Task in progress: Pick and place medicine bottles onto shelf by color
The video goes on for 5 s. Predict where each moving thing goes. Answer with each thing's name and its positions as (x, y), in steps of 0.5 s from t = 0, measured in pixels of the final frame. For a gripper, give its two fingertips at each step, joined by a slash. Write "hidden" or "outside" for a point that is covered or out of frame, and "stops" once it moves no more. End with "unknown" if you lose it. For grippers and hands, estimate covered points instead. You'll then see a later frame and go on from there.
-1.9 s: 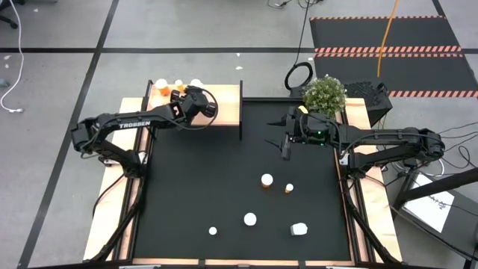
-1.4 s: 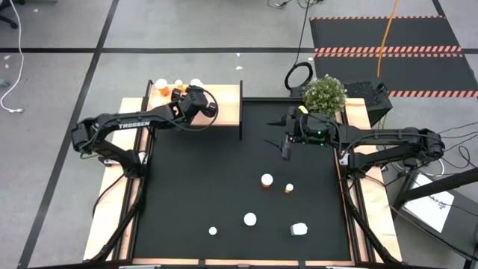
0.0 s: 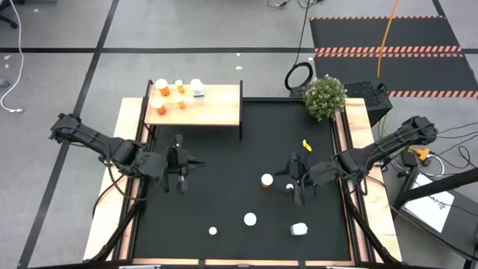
white medicine bottle with blue label: (299, 229) (299, 229) (299, 229) (299, 229) (298, 229) (295, 225) (288, 211) (284, 190) (280, 181) (272, 181) (259, 184)
left gripper: (203, 161)/(205, 164) (216, 168)/(217, 171) (226, 173)/(226, 176) (226, 173)/(226, 176) (226, 173)/(226, 176) (227, 173)/(227, 175) (228, 171)/(228, 175) (227, 165)/(228, 175) (228, 164)/(228, 175) (233, 167)/(231, 185) (238, 170)/(235, 193)
right gripper: (273, 175)/(278, 191) (291, 198)/(295, 214) (305, 217)/(309, 233) (301, 221)/(305, 236) (299, 222)/(304, 234) (296, 218)/(302, 229) (290, 202)/(295, 214) (285, 181)/(290, 194) (280, 173)/(285, 186) (271, 175)/(277, 188) (257, 181)/(265, 192)

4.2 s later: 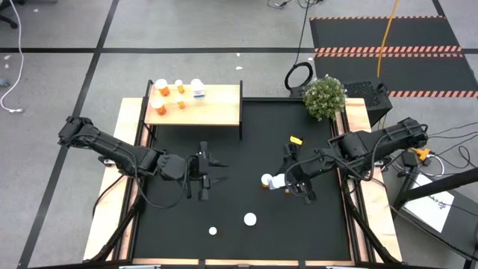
white medicine bottle with blue label: (279, 182) (267, 180) (254, 186) (245, 190) (243, 191) (243, 190) (242, 184) (235, 164) (226, 148) (232, 145) (239, 146)
left gripper: (229, 166)/(229, 178) (235, 168)/(232, 190) (241, 171)/(237, 195) (245, 176)/(238, 200) (246, 178)/(238, 200) (244, 179)/(238, 197) (241, 174)/(238, 191) (229, 157)/(232, 173) (216, 143)/(224, 158) (223, 140)/(232, 154) (231, 140)/(240, 155)
right gripper: (278, 173)/(283, 187) (266, 176)/(273, 188) (252, 185)/(260, 194) (243, 192)/(253, 197) (242, 194)/(252, 198) (241, 193)/(252, 199) (246, 182)/(251, 197) (250, 168)/(246, 187) (247, 147)/(242, 165) (242, 141)/(236, 156) (243, 140)/(238, 153)

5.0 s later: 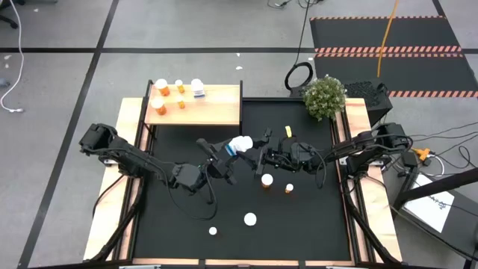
white medicine bottle with blue label: (239, 146) (239, 146) (242, 154) (245, 172) (246, 179) (246, 177) (246, 176) (245, 174) (244, 172) (245, 168) (247, 164)
left gripper: (231, 140)/(240, 155) (227, 142)/(240, 161) (223, 149)/(234, 171) (229, 163)/(233, 183) (240, 167)/(241, 188) (245, 167)/(246, 186) (245, 168)/(246, 183) (244, 166)/(246, 182) (243, 164)/(245, 179) (242, 161)/(245, 175) (242, 158)/(246, 172)
right gripper: (243, 140)/(238, 153) (242, 142)/(238, 153) (245, 149)/(245, 160) (249, 165)/(251, 177) (249, 171)/(252, 184) (249, 169)/(252, 183) (249, 168)/(252, 182) (249, 166)/(251, 182) (249, 163)/(249, 182) (248, 160)/(247, 181) (246, 158)/(244, 178)

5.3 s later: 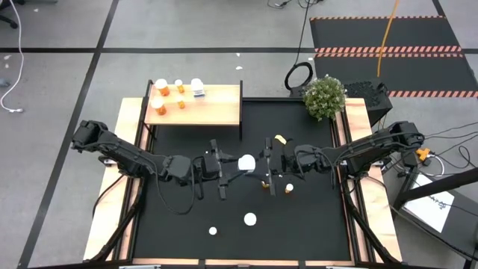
left gripper: (242, 158)/(246, 173) (243, 159)/(246, 173) (242, 160)/(245, 174) (237, 157)/(238, 173) (228, 152)/(227, 171) (240, 153)/(238, 173) (247, 152)/(244, 171) (248, 154)/(245, 172) stops

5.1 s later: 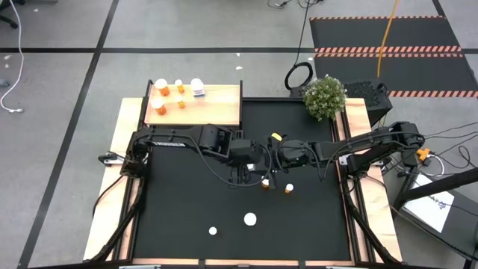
white medicine bottle with blue label: (246, 164) (231, 141) (214, 114) (206, 110) (199, 106) (194, 103) stops
left gripper: (248, 158)/(246, 170) (232, 135)/(231, 147) (214, 107)/(214, 120) (207, 103)/(206, 115) (200, 99)/(199, 111) (195, 96)/(193, 108) stops

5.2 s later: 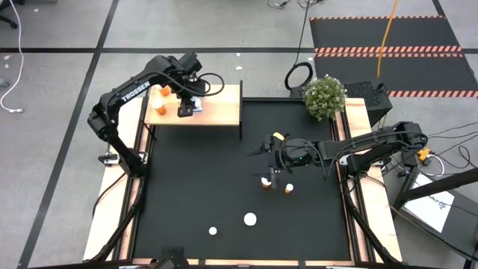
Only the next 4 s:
left gripper: (197, 96)/(195, 107) (197, 96)/(195, 107) (197, 95)/(195, 107) (198, 92)/(194, 111) (196, 90)/(191, 110) (185, 91)/(179, 111) (191, 112)/(187, 132) (202, 137)/(202, 157) (215, 155)/(217, 173)

